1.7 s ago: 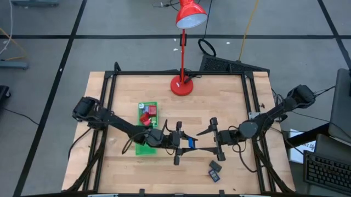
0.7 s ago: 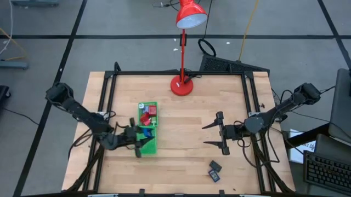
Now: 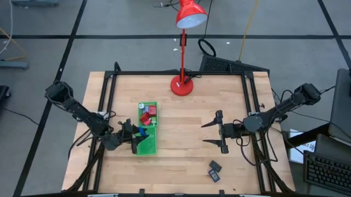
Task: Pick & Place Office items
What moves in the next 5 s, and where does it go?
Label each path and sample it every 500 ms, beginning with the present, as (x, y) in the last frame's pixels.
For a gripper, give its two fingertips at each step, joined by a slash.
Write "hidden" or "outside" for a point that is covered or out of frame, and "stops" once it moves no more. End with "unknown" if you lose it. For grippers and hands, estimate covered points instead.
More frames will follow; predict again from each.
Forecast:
blue eraser: (142, 132) (144, 143) (146, 150) stops
black eraser: (216, 166) (216, 166) (216, 166) (216, 166) (215, 166) (214, 165) (213, 165) (209, 153) (209, 151) (208, 151) (206, 148)
robot's left gripper: (147, 130)/(149, 135) (147, 132)/(148, 138) (148, 131)/(150, 141) (148, 129)/(149, 140) (148, 129)/(149, 141) (148, 127)/(150, 139) (150, 122)/(152, 133) stops
robot's right gripper: (203, 139)/(201, 127) (203, 139)/(201, 127) (203, 139)/(201, 127) (203, 139)/(201, 127) (208, 167)/(206, 155) (218, 169)/(218, 158) (216, 167)/(216, 157) (210, 153)/(212, 144) (208, 157)/(211, 148) (211, 156)/(213, 148) (210, 154)/(212, 148)

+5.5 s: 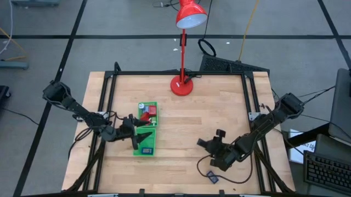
black eraser: (203, 143) (190, 136) (188, 131) (186, 129) (186, 129) (186, 129) (186, 128) (180, 128) (167, 130) (155, 132) (150, 134)
robot's left gripper: (150, 122)/(152, 133) (158, 126)/(159, 133) (172, 130)/(174, 138) (182, 124)/(186, 132) (183, 124)/(187, 130) (184, 124)/(186, 127) (185, 125)/(186, 126) (185, 127)/(185, 128) (173, 130)/(173, 132) (152, 131)/(152, 133) (147, 132)/(147, 134)
robot's right gripper: (206, 148)/(207, 142) (193, 139)/(194, 133) (190, 130)/(191, 124) (190, 130)/(191, 125) (189, 131)/(190, 125) (189, 131)/(190, 125) (189, 133)/(190, 126) (195, 133)/(197, 125) (207, 129)/(208, 121) (210, 127)/(211, 119) (210, 127)/(211, 119)

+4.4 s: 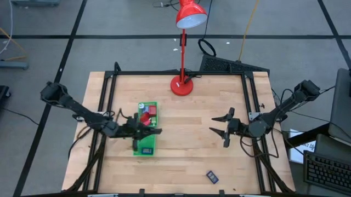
black eraser: (156, 131) (151, 134) (147, 136) (146, 136) (145, 137) (144, 138) stops
robot's left gripper: (155, 129)/(155, 132) (147, 132)/(147, 134) (146, 135)/(146, 137) (144, 135)/(145, 136) (144, 134)/(145, 136) (144, 133)/(145, 137) (145, 132)/(146, 137) (146, 130)/(145, 136) stops
robot's right gripper: (210, 127)/(211, 119) (210, 127)/(211, 119) (209, 128)/(211, 120) (209, 128)/(211, 120) (209, 128)/(211, 120) (209, 128)/(211, 120) (209, 128)/(211, 120) (209, 128)/(211, 121) (211, 174)/(207, 164) (216, 192)/(212, 182) (218, 191)/(215, 183)

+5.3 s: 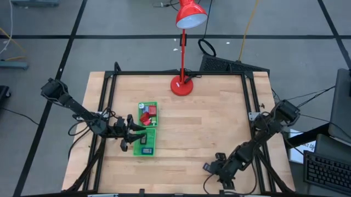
navy eraser with label: (209, 168) (205, 166) (205, 166) (205, 166) (204, 165) (201, 163) (195, 158) (185, 139) (183, 135) (184, 133) (185, 131)
robot's left gripper: (146, 129)/(145, 135) (146, 129)/(145, 136) (146, 129)/(145, 136) (146, 129)/(145, 136) (146, 129)/(145, 136) (146, 129)/(145, 136) (146, 129)/(145, 136) (146, 124)/(146, 132) (153, 123)/(153, 129) (173, 128)/(174, 134) (181, 125)/(184, 133)
robot's right gripper: (218, 178)/(216, 170) (214, 169)/(213, 159) (219, 163)/(217, 153) (210, 165)/(207, 155) (208, 164)/(206, 156) (207, 164)/(205, 159) (200, 162)/(198, 156) (188, 142)/(187, 136) (184, 140)/(184, 133) (188, 129)/(190, 123) (189, 129)/(190, 123)

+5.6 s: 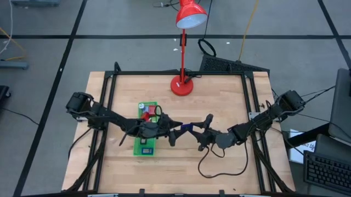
navy eraser with label: (186, 127) (186, 127) (187, 126) (187, 126) (185, 126) (176, 127) (165, 130) (157, 136) (149, 142) (144, 146) (143, 146)
robot's left gripper: (183, 123)/(186, 130) (183, 124)/(186, 128) (184, 125)/(186, 128) (184, 125)/(185, 127) (183, 124)/(184, 126) (174, 127)/(175, 129) (157, 128)/(158, 130) (145, 139)/(145, 140) (144, 141)/(144, 145) (141, 140)/(138, 145) (139, 128)/(137, 134)
robot's right gripper: (189, 129)/(190, 123) (189, 129)/(190, 123) (189, 129)/(190, 123) (189, 129)/(190, 123) (192, 130)/(194, 122) (206, 135)/(206, 126) (212, 131)/(211, 122) stops

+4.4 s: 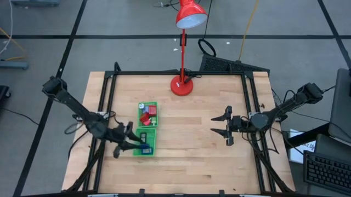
robot's left gripper: (143, 142)/(141, 147) (138, 129)/(137, 136) (137, 118)/(136, 125) (132, 111)/(132, 117) (134, 115)/(133, 121) (135, 114)/(135, 121) (137, 111)/(137, 118) stops
robot's right gripper: (211, 129)/(211, 120) (211, 129)/(211, 120) (211, 128)/(211, 120) (211, 129)/(211, 120) (211, 129)/(211, 120) (211, 129)/(211, 120) (210, 132)/(210, 123) (213, 121)/(213, 113) (219, 112)/(220, 104) (219, 112)/(220, 104) (217, 115)/(219, 107)

